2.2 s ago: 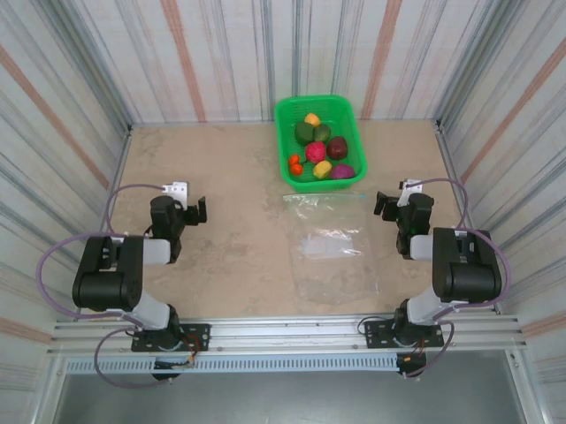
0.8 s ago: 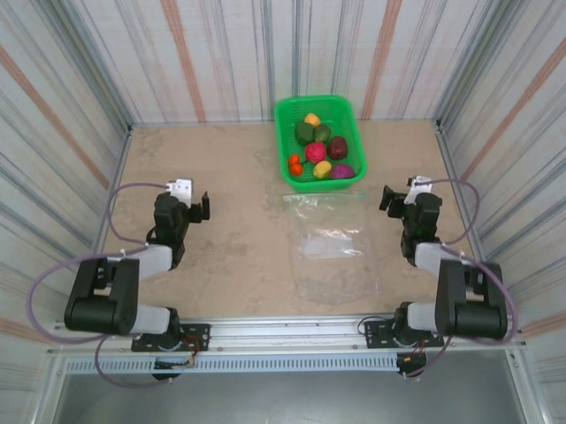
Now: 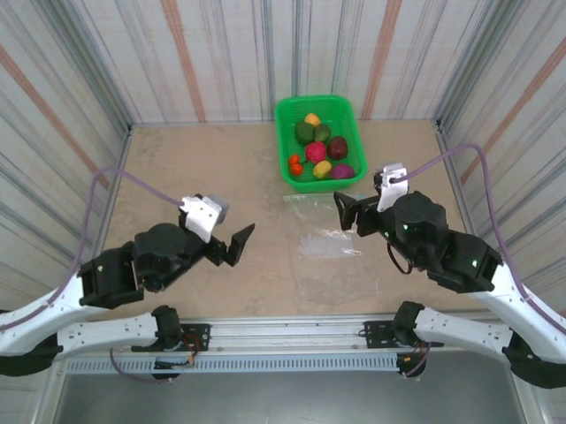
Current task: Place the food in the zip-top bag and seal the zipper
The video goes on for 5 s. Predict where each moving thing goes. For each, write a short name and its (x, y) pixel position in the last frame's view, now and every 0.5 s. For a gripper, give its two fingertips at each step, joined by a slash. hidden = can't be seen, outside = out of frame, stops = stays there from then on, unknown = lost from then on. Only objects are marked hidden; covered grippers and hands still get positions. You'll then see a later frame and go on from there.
clear zip-top bag: (331, 247) (331, 247) (331, 247) (331, 247) (329, 247) (314, 247) (283, 241) (263, 226) (258, 229) (259, 232) (263, 230)
robot's left gripper: (220, 202)/(253, 226) (192, 218)/(225, 217) (193, 222)/(226, 224) (183, 219)/(216, 220) (183, 219)/(216, 220) (183, 221)/(214, 219) (155, 215)/(184, 204) (167, 215)/(193, 202) (210, 236)/(218, 226) (205, 231)/(211, 219) (207, 234)/(211, 223)
robot's right gripper: (337, 195)/(375, 185) (336, 232)/(369, 229) (299, 241)/(328, 234) (284, 228)/(309, 225) (291, 231)/(300, 229) (277, 236)/(277, 236) (251, 231)/(251, 231) (240, 233)/(240, 233) (253, 261)/(253, 261) (253, 255)/(253, 255) (257, 251)/(257, 251)

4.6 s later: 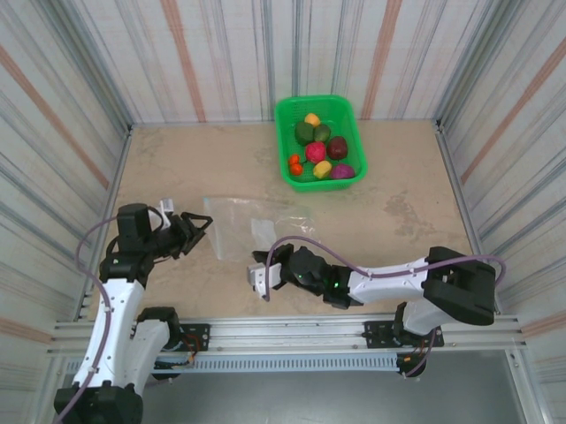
clear zip-top bag: (260, 231) (263, 229) (264, 231) (220, 198) (191, 174) (240, 228) (241, 228) (241, 229) (243, 231) (249, 231) (242, 229)
robot's left gripper: (204, 232)/(211, 220) (208, 238)/(212, 227) (218, 237)/(220, 228) (203, 189)/(203, 189) (208, 161)/(208, 161) (264, 223)/(264, 223) (268, 214)/(268, 214) (264, 216)/(264, 216) (263, 220)/(263, 220) (265, 222)/(268, 222) (262, 221)/(262, 221)
robot's right gripper: (254, 253)/(254, 253) (258, 250)/(258, 250) (257, 254)/(257, 254) (254, 258)/(259, 237) (280, 190)/(306, 171) (299, 213)/(322, 215) (271, 219)/(288, 222) (278, 218)/(283, 218) (275, 226)/(275, 226) (280, 225)/(280, 225) (283, 225)/(285, 225)

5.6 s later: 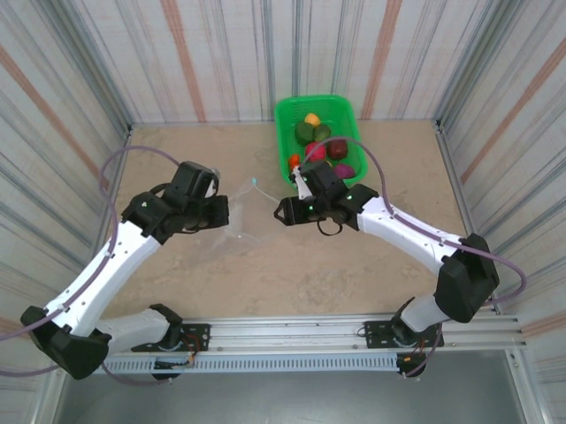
clear zip-top bag: (233, 227) (216, 224) (205, 223) (205, 224) (210, 225) (213, 226) (217, 228) (225, 219) (235, 206) (248, 199) (250, 199)
green plastic basket: (319, 143) (319, 143) (323, 153) (332, 185) (336, 202) stops
bright pink-red fruit: (315, 152) (315, 152) (318, 161) (325, 194) (330, 213) (330, 215) (331, 209) (321, 187) (273, 188) (267, 184) (259, 200)
dark red apple: (337, 148) hidden hidden hidden (355, 212) (355, 213) (356, 213) (356, 213) hidden (356, 213) (356, 213)
green bell pepper: (304, 133) (304, 133) (307, 143) (316, 171) (321, 187) (321, 188) (321, 188) (321, 188) hidden hidden hidden
small tomatoes on a stem: (295, 164) (295, 164) (298, 174) (304, 205) (306, 222) stops
yellow lemon: (322, 170) hidden hidden (330, 213) (334, 233) stops
purple onion: (342, 172) (342, 172) (342, 172) hidden (356, 243) stops
orange-yellow pear: (312, 120) (312, 120) (315, 129) (326, 158) (331, 174) hidden (331, 174) hidden hidden hidden hidden
robot's left gripper: (225, 213)/(225, 213) (220, 210)/(220, 210) (220, 209)/(220, 209) (218, 212)/(218, 212) (226, 213)/(226, 213) (230, 211)/(230, 211) (234, 217)/(234, 217) (240, 203)/(240, 203) (246, 193)/(246, 193) (239, 180)/(239, 180) (239, 177)/(239, 176)
robot's right gripper: (277, 215)/(293, 212) (310, 163)/(321, 164) (321, 180)/(331, 179) (329, 230)/(342, 229) (333, 230)/(356, 231) (318, 210)/(343, 213) (320, 209)/(339, 211) (303, 180)/(322, 181) (253, 187)/(267, 186) (260, 184)/(281, 182) (251, 189)/(280, 181)

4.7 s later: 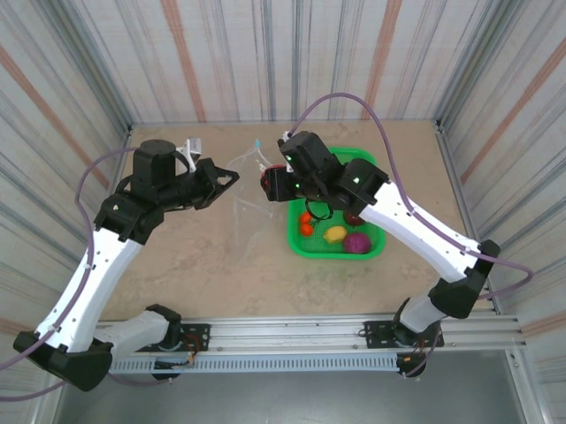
clear zip-top bag: (254, 198) (248, 200) (240, 198) (229, 199) (233, 202) (236, 204) (236, 204) (235, 204) (234, 203) (240, 204) (244, 203)
bright pink-red fruit: (276, 180) (248, 213) (232, 239) (231, 238) (231, 239) (231, 238) (231, 238) (231, 238) (230, 238) (232, 238) (238, 240)
dark red apple: (356, 213) (356, 213) (356, 213) (356, 213) (354, 212) (351, 209) (331, 202) (284, 191) (236, 179) (250, 188) hidden
robot's left gripper: (237, 177)/(237, 177) (240, 180)/(240, 180) (228, 182)/(228, 182) (220, 189)/(220, 189) (223, 198)/(223, 197) (225, 203)/(225, 203) (224, 204)/(224, 204) (225, 196)/(225, 196) (230, 195)/(230, 195) (226, 186)/(226, 186) (224, 181)/(224, 181)
robot's right gripper: (263, 184)/(287, 180) (250, 192)/(278, 183) (269, 188)/(295, 182) (323, 198)/(351, 198) (335, 212)/(366, 211) (341, 210)/(366, 211) (336, 194)/(359, 196) (284, 163)/(306, 162) (224, 180)/(245, 180) (236, 191)/(261, 189) (241, 192)/(272, 182)

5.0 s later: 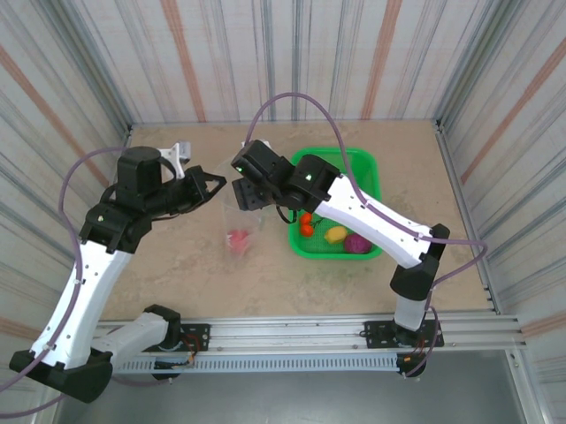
bright pink-red fruit: (238, 240) (223, 241) (224, 239) (225, 236) (229, 234) (233, 232) stops
dark red apple: hidden (255, 201) (235, 218) (227, 245) (230, 246) (232, 248) stops
green bell pepper: hidden hidden hidden hidden hidden (321, 188) (320, 188) (321, 187) (294, 161) (272, 179) (251, 198)
dark green avocado: hidden hidden hidden hidden hidden (346, 195) (351, 204) (352, 217) (349, 221) stops
robot's left gripper: (224, 181)/(224, 181) (226, 185)/(226, 185) (224, 187)/(224, 187) (222, 188)/(222, 188) (219, 191)/(219, 191) (222, 196)/(223, 196) (224, 196)/(224, 196) (224, 196)/(224, 196) (227, 195)/(228, 195) (231, 192)/(231, 191) (229, 190)/(229, 190)
robot's right gripper: (241, 192)/(272, 182) (240, 196)/(272, 183) (239, 201)/(263, 195) (258, 186)/(282, 181) (315, 189)/(341, 192) (311, 181)/(335, 185) (310, 185)/(330, 187) (318, 183)/(336, 186) (283, 157)/(301, 157) (231, 176)/(247, 175) (238, 195)/(259, 193)

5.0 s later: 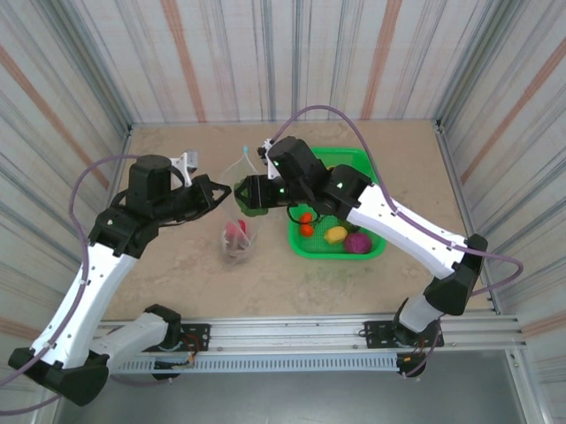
green bell pepper: (251, 198) (247, 220) (243, 233) (242, 234) (243, 234) (245, 234) stops
dark green avocado: (349, 222) (349, 222) (349, 222) (349, 222) (349, 222) (348, 219) (346, 216) (311, 207) (276, 198) (252, 193) (264, 203)
robot's left gripper: (229, 190)/(229, 190) (229, 189)/(229, 189) (229, 189)/(229, 189) (228, 191)/(228, 191) (228, 195)/(228, 195) (231, 202)/(231, 202) (234, 201)/(234, 201) (235, 197)/(235, 197) (236, 195)/(236, 195) (235, 193)/(235, 193) (232, 190)/(232, 190)
robot's right gripper: (238, 195)/(259, 193) (246, 204)/(274, 197) (245, 203)/(272, 195) (291, 164)/(315, 163) (332, 218)/(363, 220) (333, 219)/(363, 220) (333, 217)/(354, 218) (321, 164)/(345, 166) (249, 180)/(271, 175) (232, 194)/(255, 194) (250, 202)/(280, 202)

